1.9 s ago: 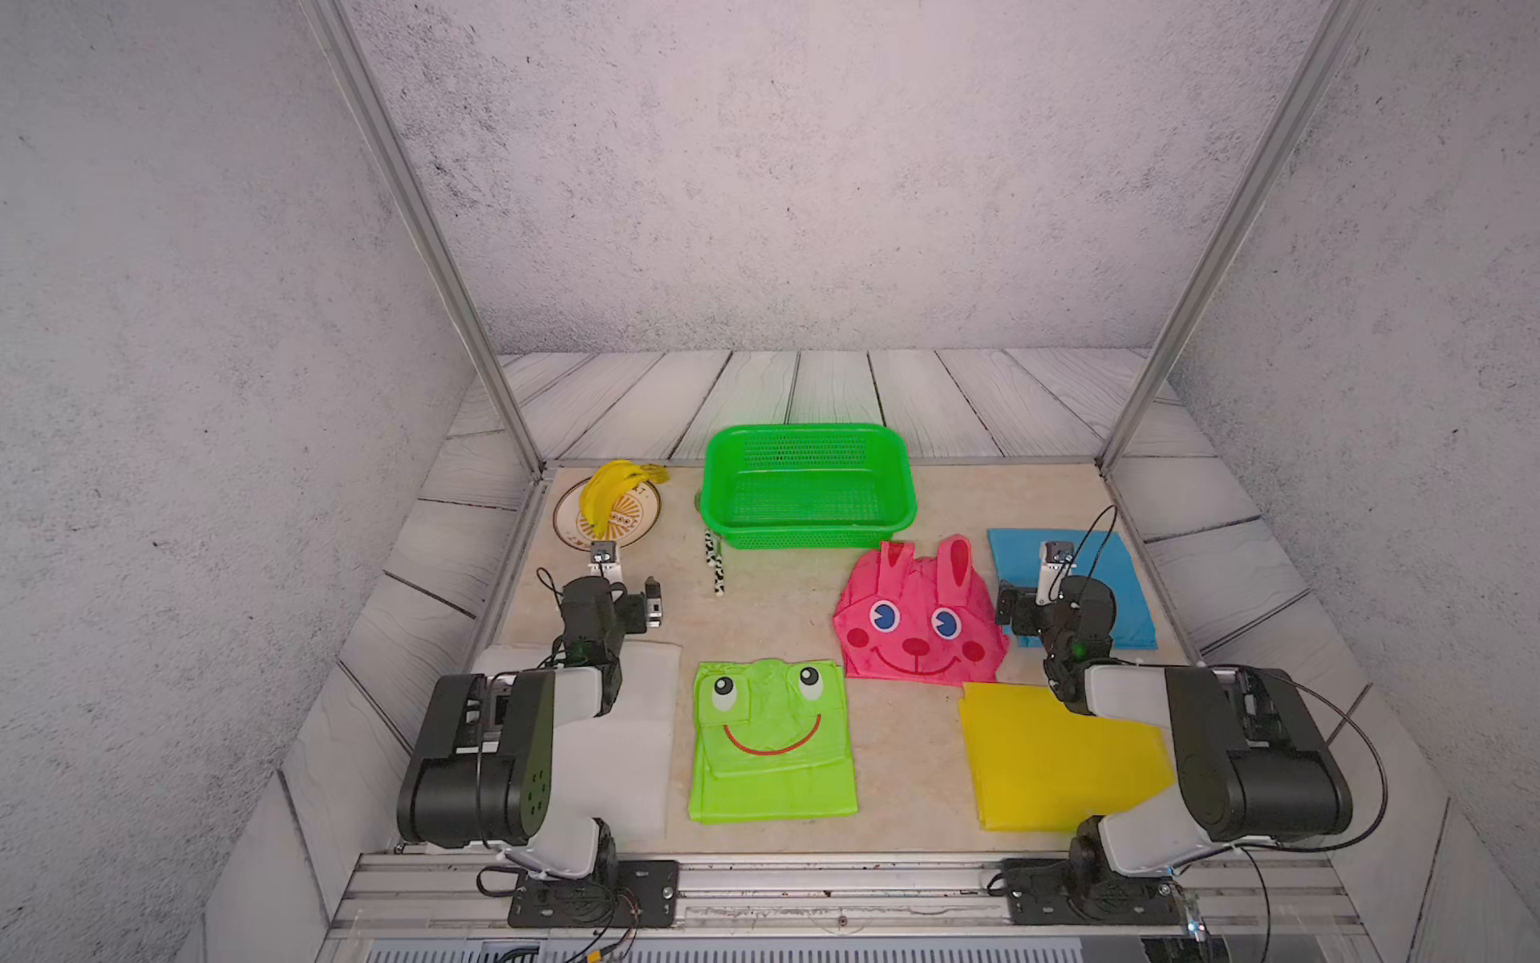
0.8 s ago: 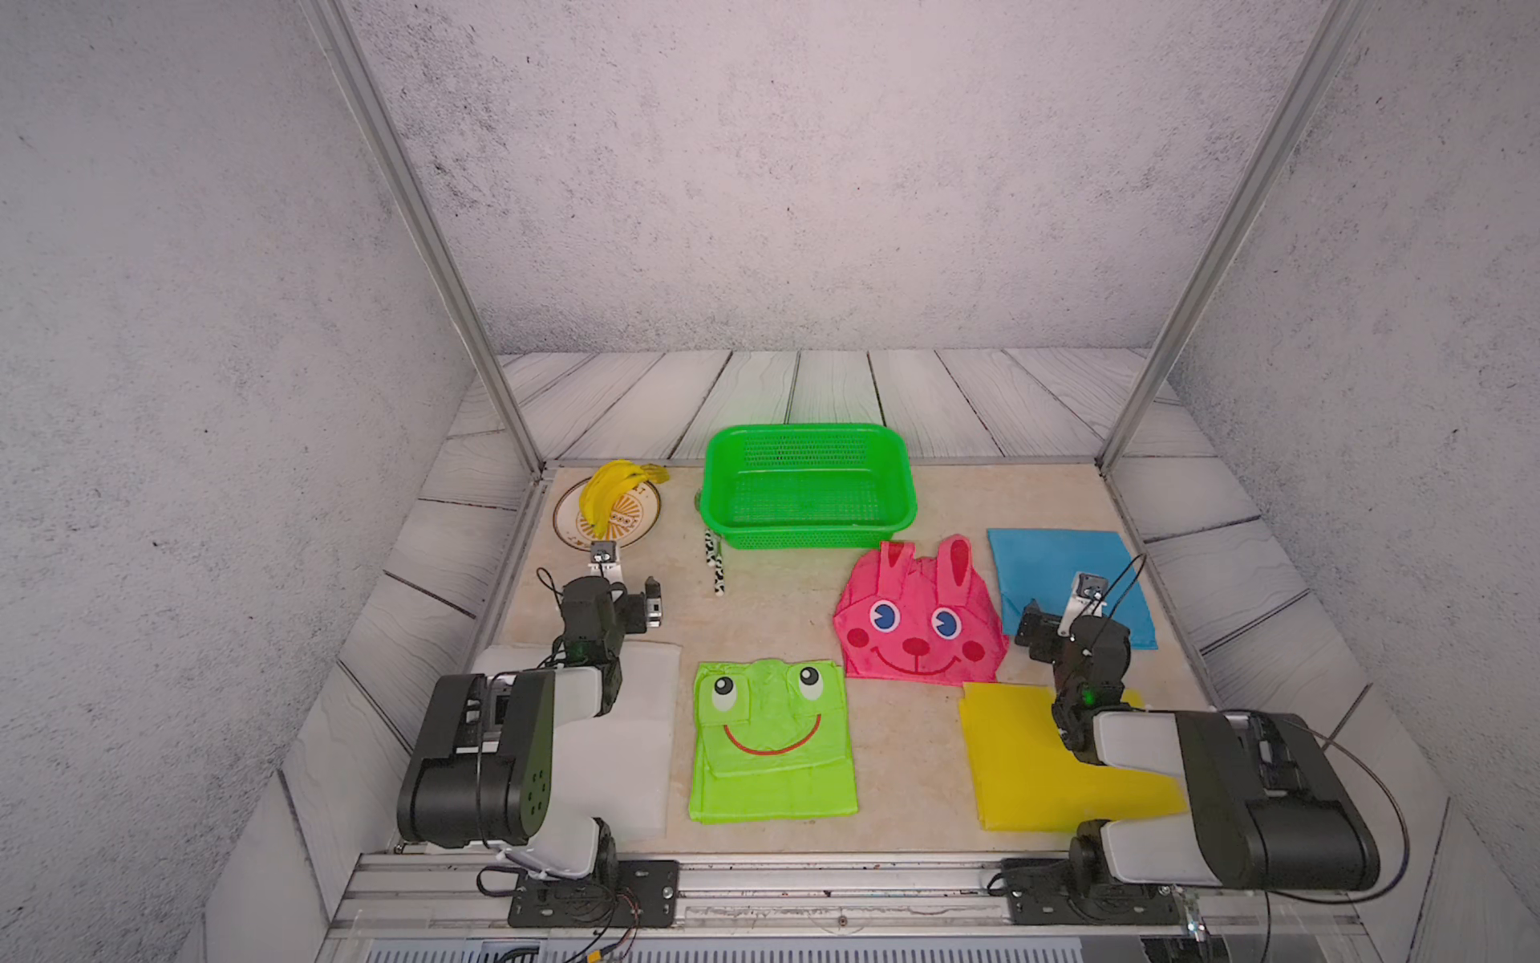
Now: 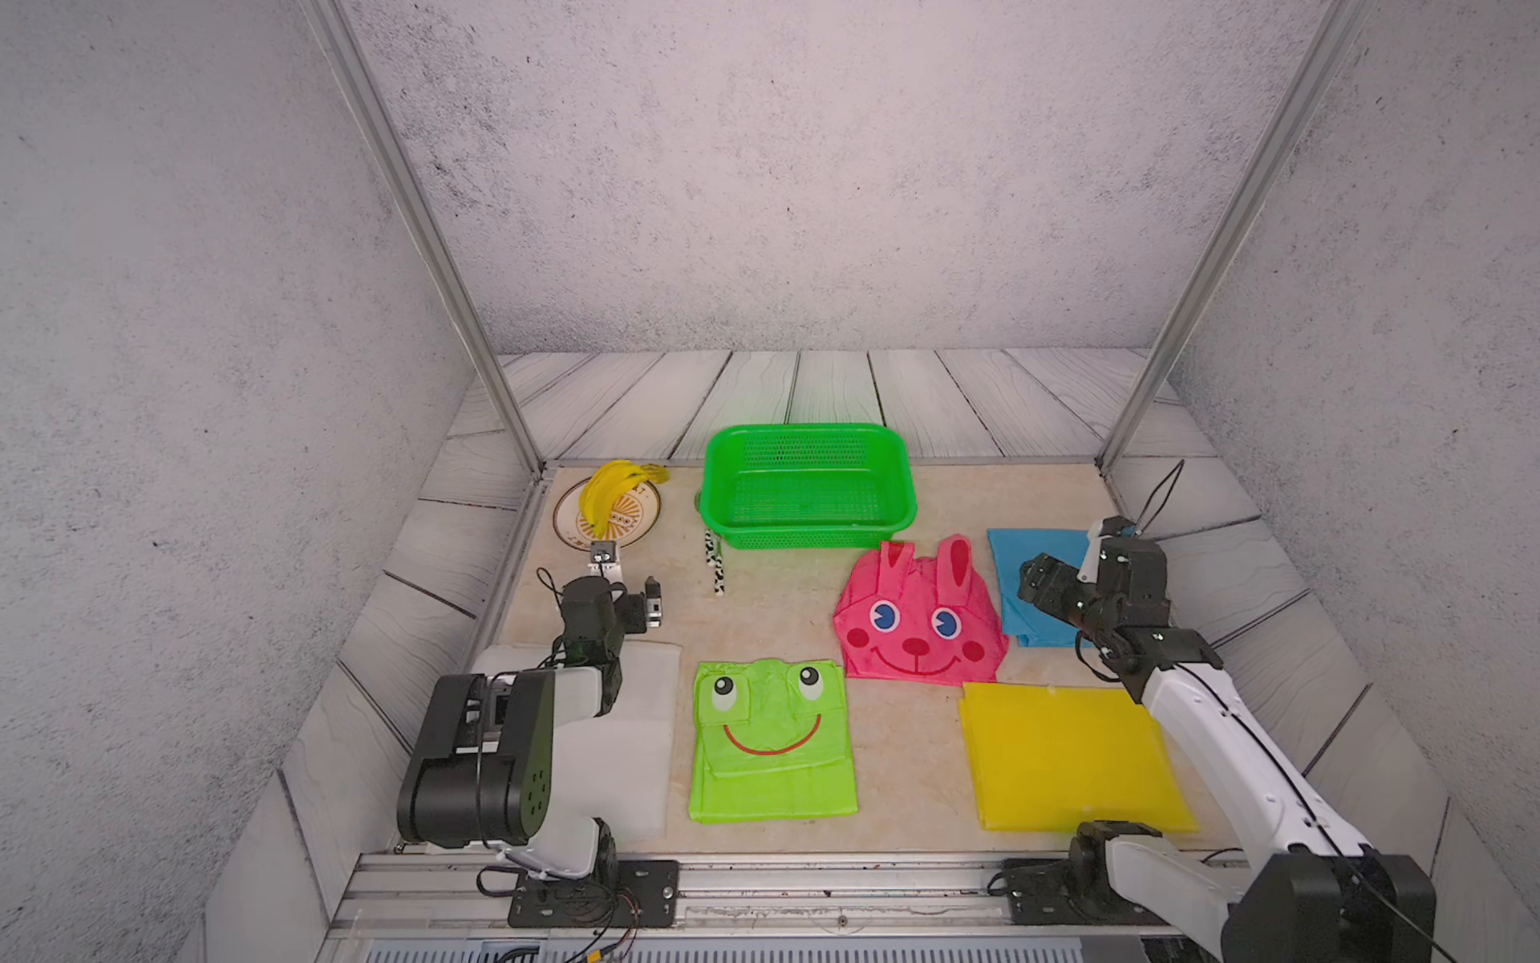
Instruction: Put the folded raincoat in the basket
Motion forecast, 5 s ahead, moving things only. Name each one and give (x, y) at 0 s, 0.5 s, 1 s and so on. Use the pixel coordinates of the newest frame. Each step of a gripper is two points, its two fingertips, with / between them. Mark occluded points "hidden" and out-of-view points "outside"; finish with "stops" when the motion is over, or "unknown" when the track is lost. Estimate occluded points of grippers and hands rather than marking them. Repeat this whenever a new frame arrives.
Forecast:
pink rabbit raincoat: (919, 616) (919, 616) (919, 615) (920, 611) (918, 605) (898, 608) (879, 617) (876, 613) (872, 608) (861, 600) (838, 591)
robot's left gripper: (589, 583)/(648, 580) (589, 583)/(648, 579) (589, 583)/(648, 580) (589, 583)/(648, 579) (591, 582)/(650, 580) (732, 576)/(744, 633) (793, 618)/(780, 686) (838, 626)/(816, 679) (838, 645)/(837, 647) (832, 604)/(831, 606) (818, 583)/(818, 586)
robot's right gripper: (1023, 567)/(1072, 590) (899, 637)/(945, 629) (879, 686)/(898, 633) (876, 673)/(879, 650) (877, 655)/(877, 653) (857, 641)/(857, 640) (849, 661)/(850, 659) (853, 666)/(853, 664) (855, 665)/(859, 646) (875, 678)/(904, 619) (883, 676)/(914, 620)

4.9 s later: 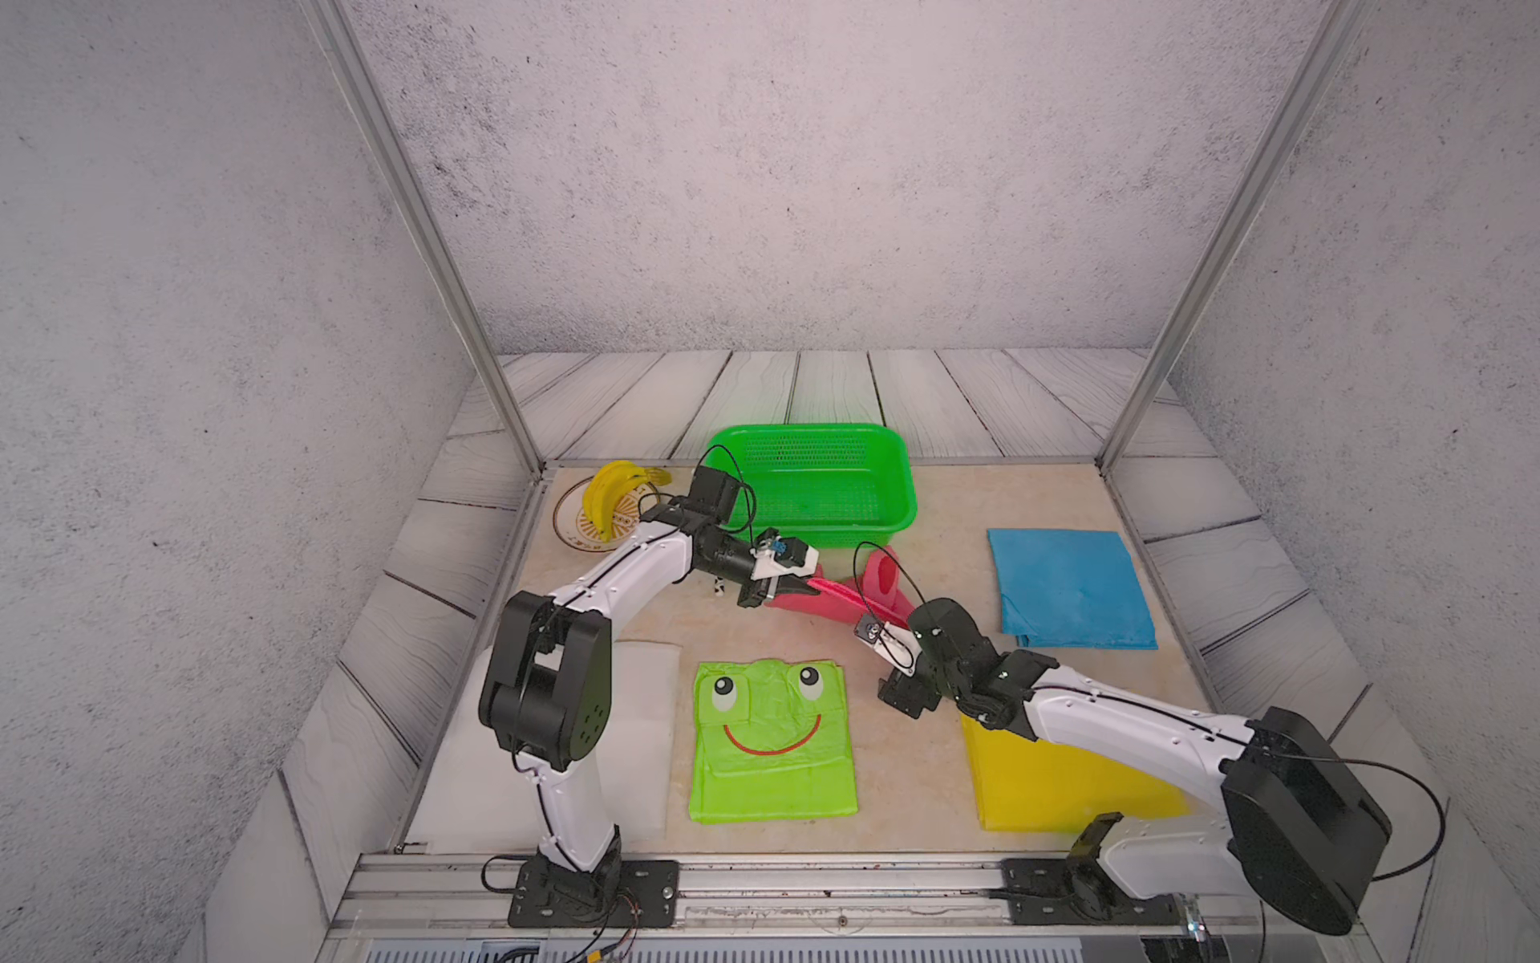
pink rabbit raincoat: (847, 597) (804, 565) (762, 534) (698, 487) (668, 463) (668, 449) (673, 436) (676, 431) (699, 448) (725, 483) (749, 521)
green plastic basket: (808, 484) (808, 484) (808, 484) (808, 484) (814, 492) (840, 519) (868, 551) (856, 577) stops
robot's left gripper: (820, 587)/(819, 589) (793, 550)/(793, 553) (735, 500)/(736, 503) (647, 443)/(648, 446) (612, 424)/(614, 426) (612, 414)/(614, 416) (615, 402)/(617, 404) (615, 400)/(617, 402) (637, 412)/(639, 414) (721, 467)/(722, 470) (752, 523)/(752, 526)
robot's right gripper: (884, 679)/(914, 622) (888, 622)/(938, 573) (934, 520)/(1001, 514) (905, 491)/(959, 505) (903, 505)/(943, 522) (934, 566)/(977, 580) (953, 616)/(990, 615) (954, 623)/(977, 619) (941, 599)/(976, 591) (919, 604)/(942, 554) (862, 586)/(875, 515)

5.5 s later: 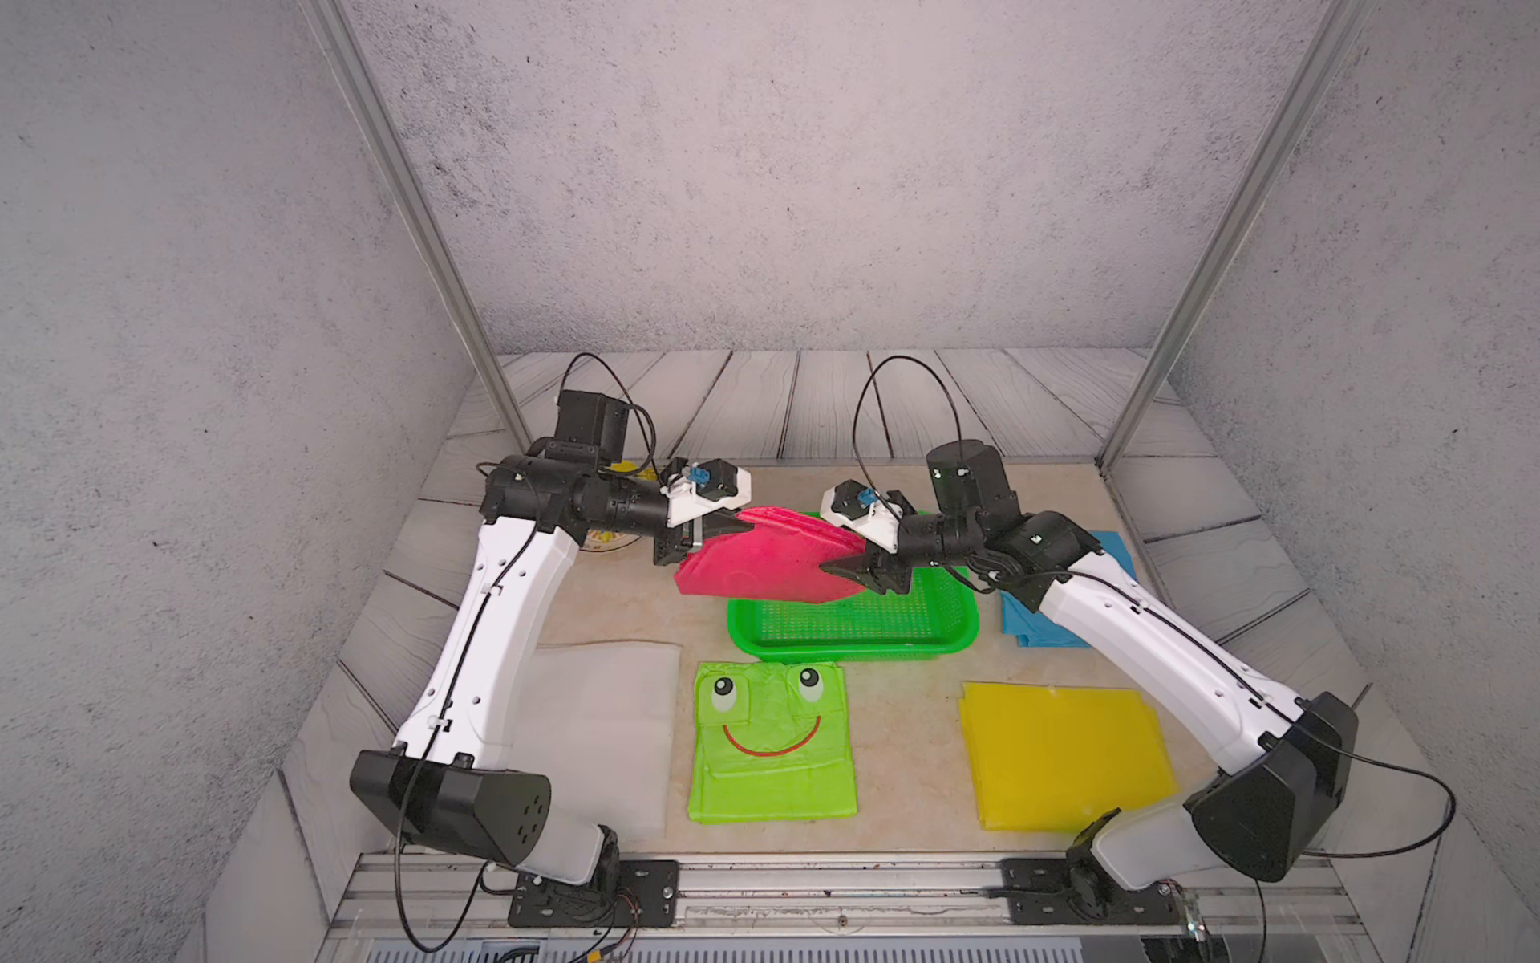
pink rabbit raincoat: (772, 556) (779, 543) (811, 447) (820, 474) (833, 510) (833, 541) (833, 569) (836, 577) (840, 585) stops
robot's left gripper: (752, 522)/(752, 525) (749, 493)/(753, 530) (669, 463)/(703, 533) (640, 553)/(689, 590) (651, 563)/(699, 595) (653, 571)/(701, 602) (655, 575)/(702, 604) (655, 576)/(702, 606) (658, 592)/(703, 621) stops
robot's right gripper: (819, 568)/(828, 527) (822, 533)/(823, 531) (857, 433)/(858, 431) (858, 451)/(858, 449) (858, 538)/(858, 536) (848, 590)/(848, 588) (858, 610)/(858, 603) (851, 632)/(855, 608) (870, 642)/(871, 615) (846, 630)/(847, 616) (836, 653)/(836, 643)

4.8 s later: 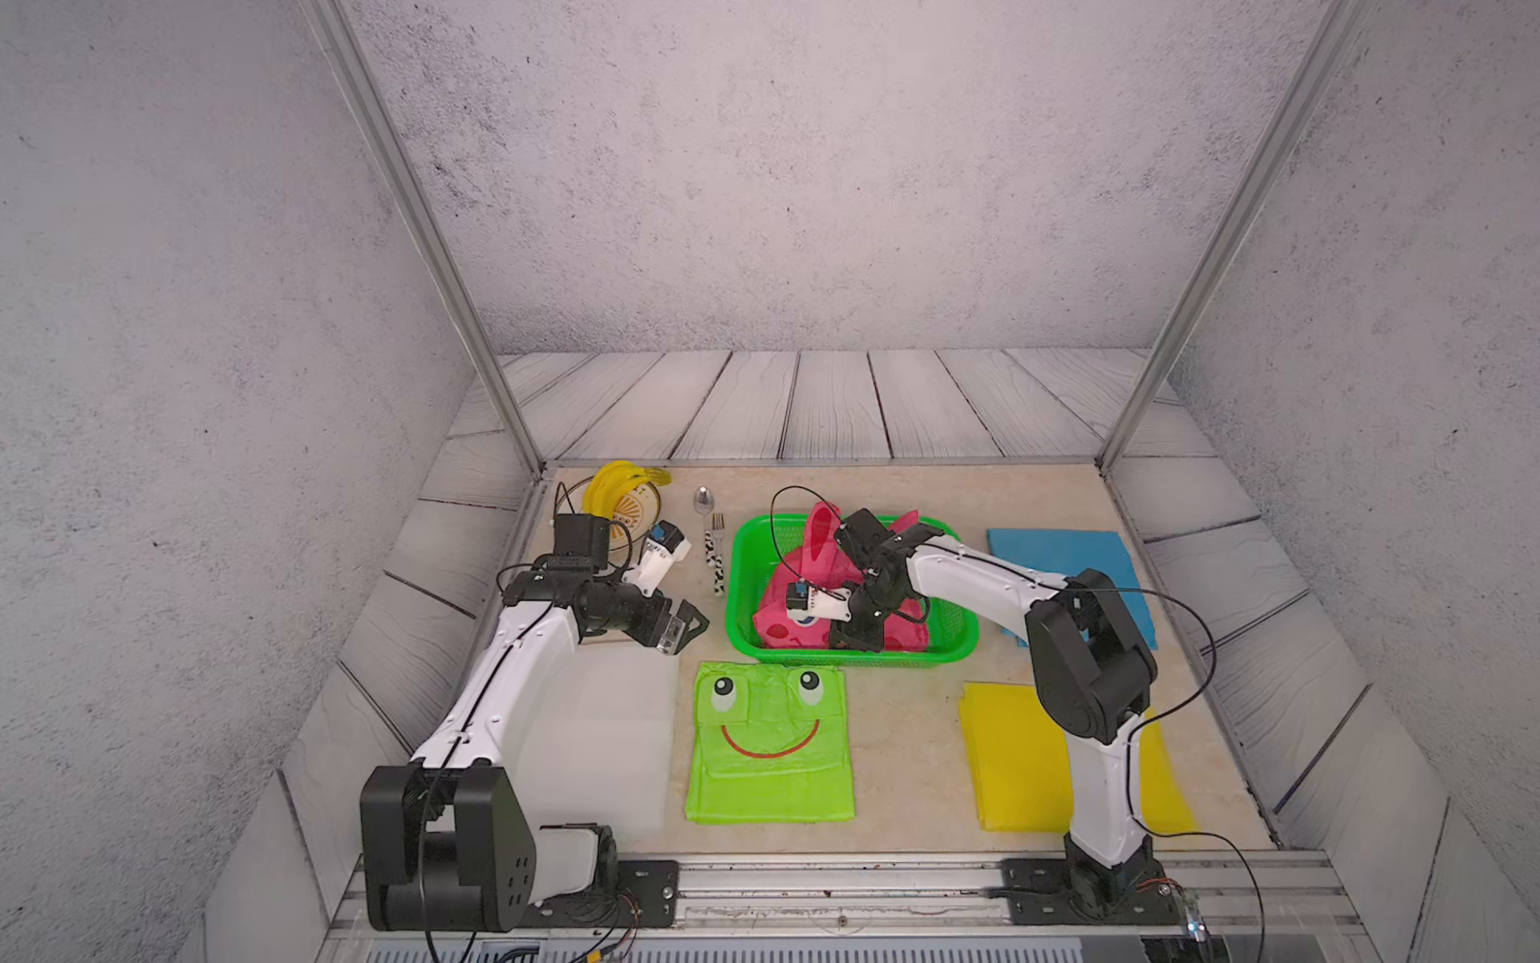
robot's right gripper: (832, 653)/(832, 642) (851, 647)/(852, 635) (831, 626)/(834, 611) (799, 653)/(802, 641) (818, 632)/(823, 619) (822, 615)/(832, 597) (896, 568)/(953, 552) (951, 610)/(983, 609) (940, 566)/(957, 564) (922, 541)/(953, 537) (940, 566)/(985, 564)

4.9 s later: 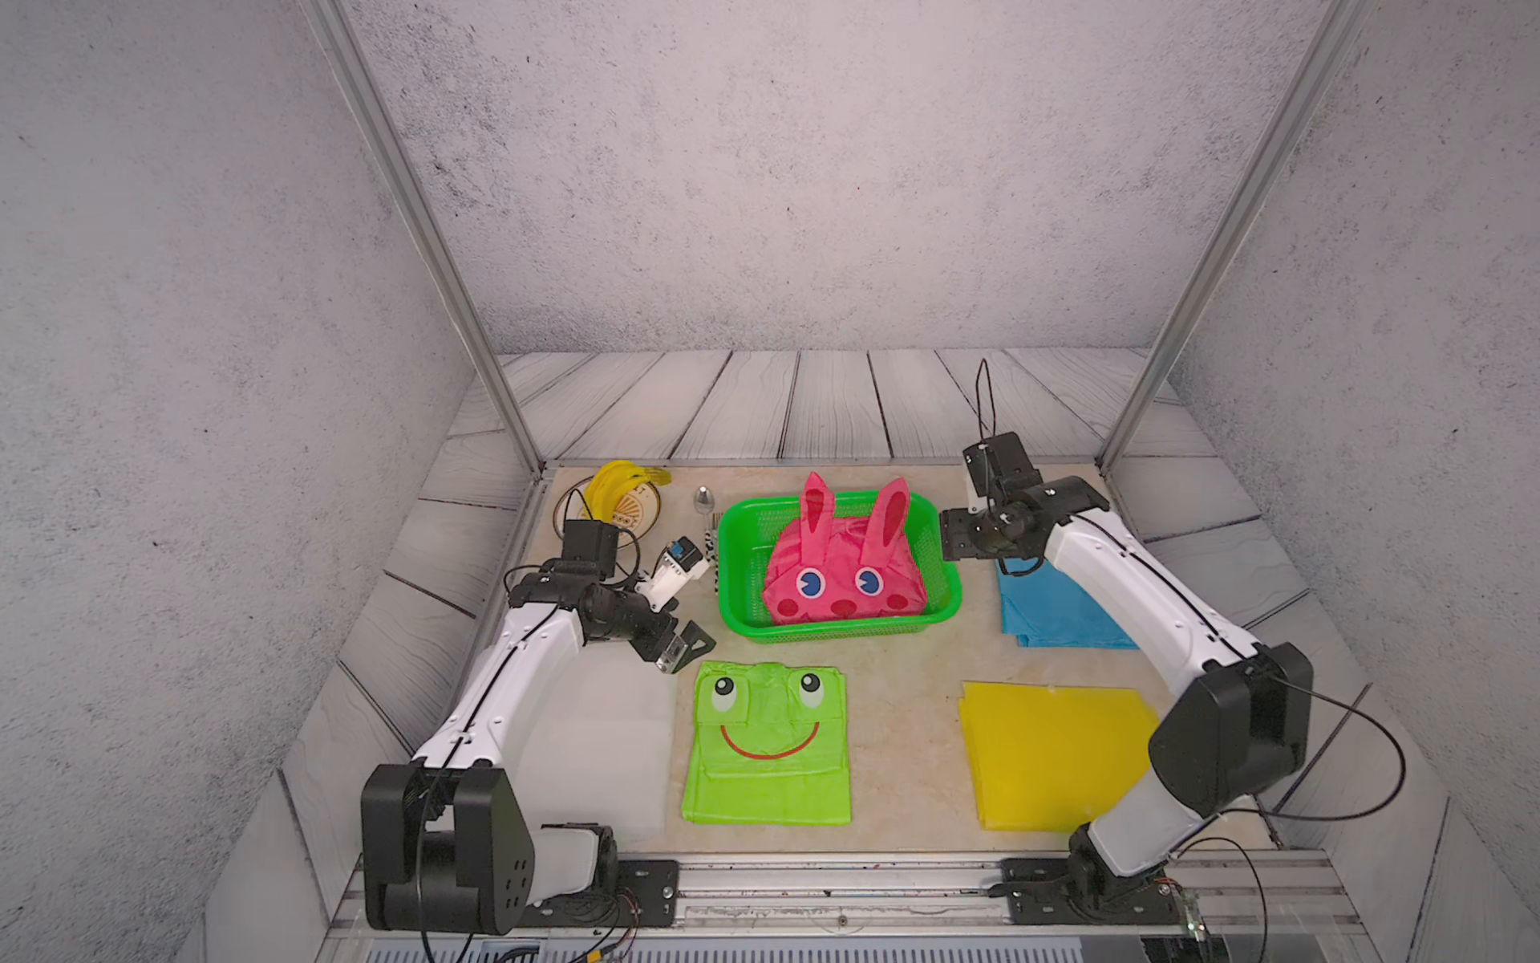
green frog raincoat: (768, 744) (765, 744) (757, 744) (784, 742) (829, 725) (827, 711) (810, 715) stops
robot's left gripper: (677, 606)/(713, 645) (690, 645)/(713, 694) (714, 678)/(709, 745) (725, 689)/(713, 757) (749, 628)/(744, 696) (763, 616)/(765, 678) (788, 650)/(783, 712) (785, 670)/(775, 732) (795, 676)/(795, 696) (787, 678)/(786, 683) (780, 684)/(778, 689)
robot's right gripper: (943, 541)/(988, 539) (866, 711)/(908, 702) (816, 751)/(834, 751) (843, 753)/(845, 752) (899, 702)/(900, 702) (884, 683)/(884, 681) (869, 676)/(870, 675) (878, 664)/(879, 663) (875, 664)/(876, 663) (874, 731)/(892, 661) (840, 737)/(845, 693)

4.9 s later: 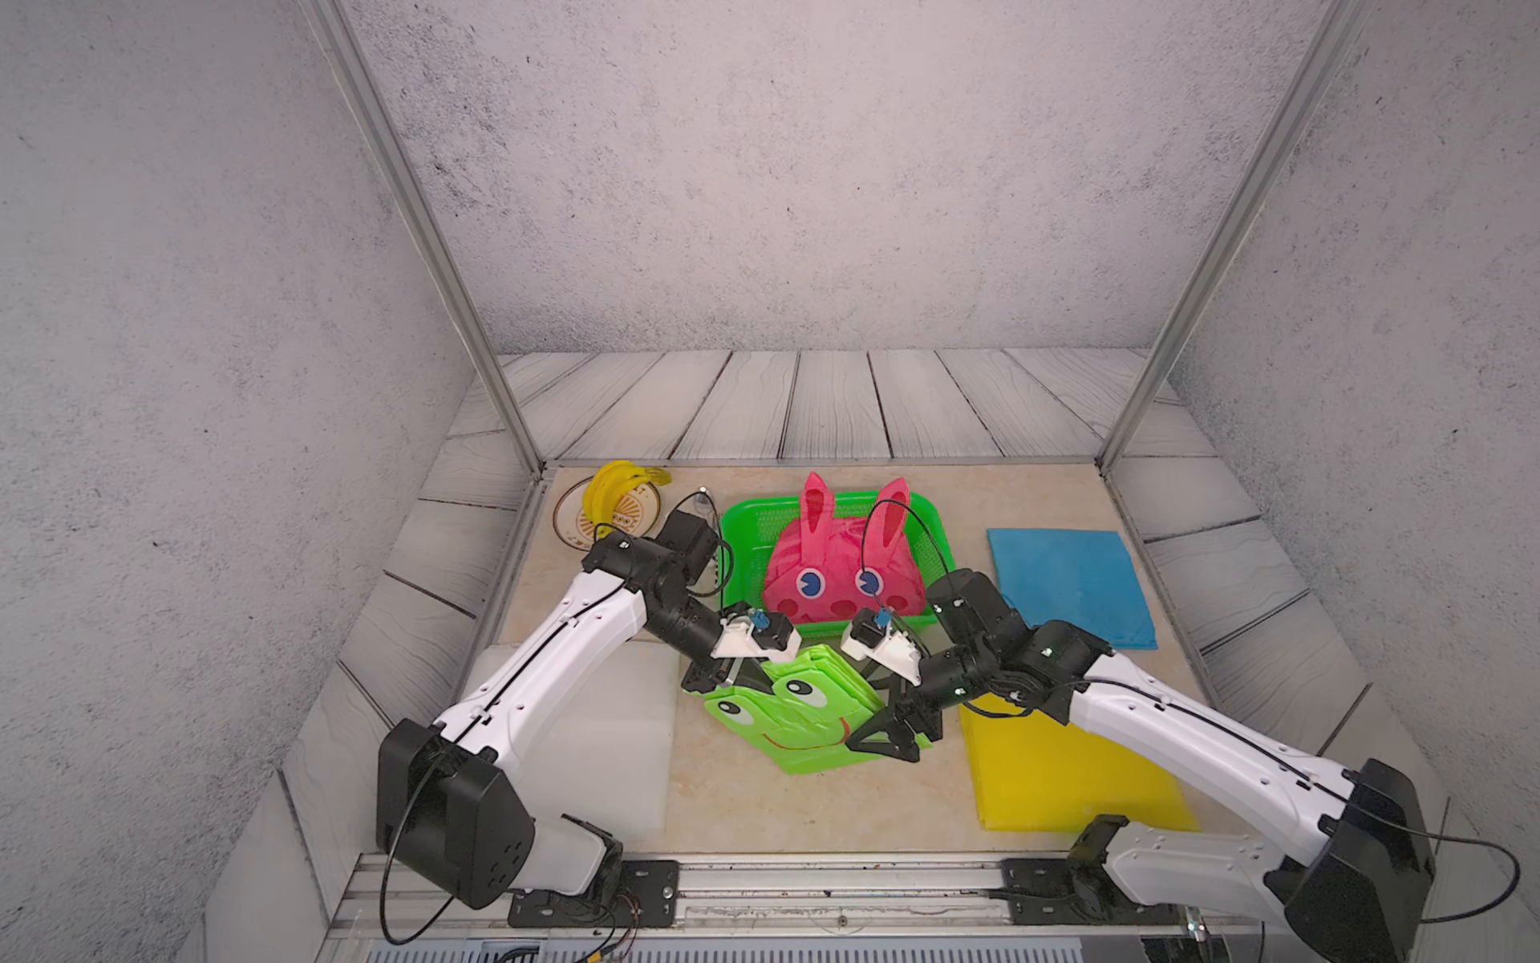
green frog raincoat: (806, 708) (806, 710) (838, 611) (824, 544) (825, 557) (830, 568) stops
robot's left gripper: (779, 685)/(777, 690) (780, 652)/(772, 682) (732, 586)/(747, 644) (655, 583)/(697, 622) (647, 584)/(692, 620) (651, 587)/(695, 624) stops
robot's right gripper: (848, 743)/(856, 687) (836, 703)/(836, 701) (864, 614)/(864, 613) (839, 535)/(840, 535) (842, 556)/(843, 556) (857, 572)/(859, 572) (864, 572)/(880, 572) (895, 569)/(918, 568) (874, 615)/(883, 615) (884, 621)/(896, 620) (896, 563)/(914, 561)

